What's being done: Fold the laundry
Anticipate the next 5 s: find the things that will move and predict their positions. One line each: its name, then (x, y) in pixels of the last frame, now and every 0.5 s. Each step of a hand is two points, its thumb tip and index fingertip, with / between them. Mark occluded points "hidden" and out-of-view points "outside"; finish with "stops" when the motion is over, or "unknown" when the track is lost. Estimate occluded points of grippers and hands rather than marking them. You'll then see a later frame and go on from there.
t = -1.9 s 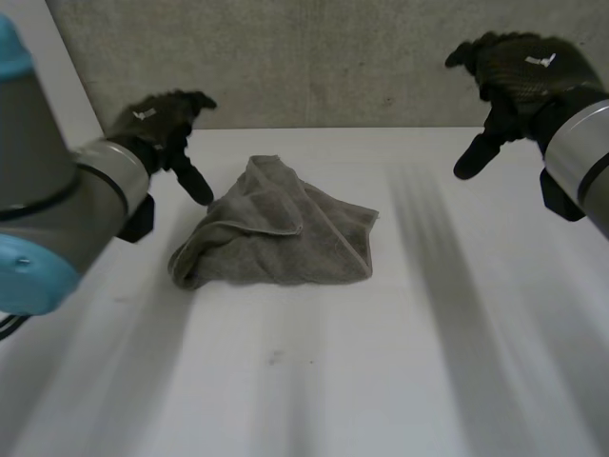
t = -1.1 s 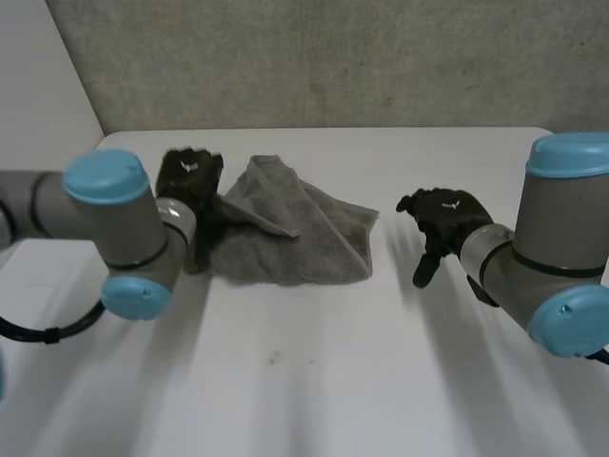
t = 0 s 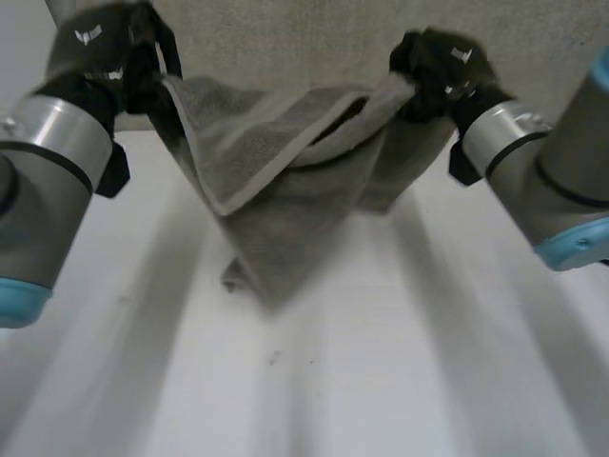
gray towel: (294, 169) (316, 281) (321, 281) (323, 280) (320, 272) (317, 264) (320, 262) (323, 260) (301, 234) (316, 169) (314, 204)
left hand: (163, 91)/(177, 79) (199, 281)/(207, 251) (187, 239)/(186, 142) (264, 282)/(298, 219) (293, 258)/(326, 218) (279, 222)/(297, 192) (249, 233)/(267, 203) (220, 245)/(236, 213) (221, 176)/(230, 149) (219, 188)/(228, 160) (202, 249)/(218, 198)
right hand: (405, 107)/(395, 74) (323, 301)/(288, 259) (375, 294)/(346, 211) (436, 316)/(408, 232) (435, 342)/(413, 256) (418, 332)/(402, 256) (441, 263)/(424, 214) (464, 195)/(446, 172) (406, 149)/(399, 127) (415, 159)/(398, 130) (433, 207)/(419, 182)

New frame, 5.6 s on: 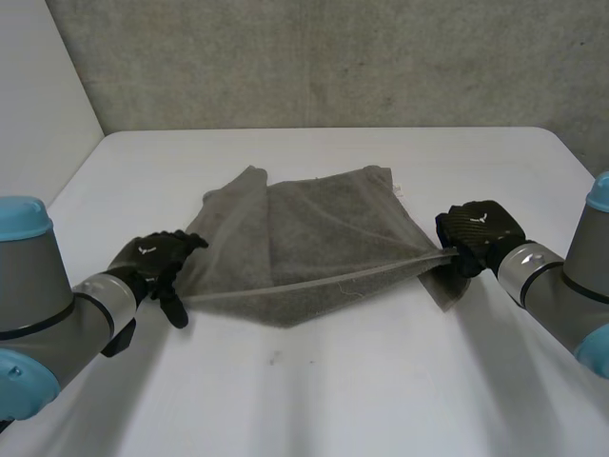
gray towel: (311, 245) (311, 245) (311, 245) (325, 234) (332, 267) (321, 56) (319, 210) (327, 220) (325, 214) (328, 223) (328, 227)
left hand: (182, 324)/(207, 245) (181, 313)/(198, 264) (180, 302)/(190, 284) (135, 211)/(147, 197) (162, 228)/(171, 215) (133, 16)/(143, 4) (164, 229)/(171, 206) (143, 238)/(149, 219) (128, 218)/(133, 199) (135, 230)/(142, 211) (139, 236)/(146, 217)
right hand: (456, 264)/(444, 244) (456, 264)/(445, 244) (456, 264)/(445, 245) (527, 194)/(507, 175) (479, 192)/(463, 179) (503, 24)/(495, 7) (440, 246)/(427, 208) (465, 275)/(455, 222) (476, 268)/(475, 255) (490, 253)/(487, 226) (467, 307)/(459, 255)

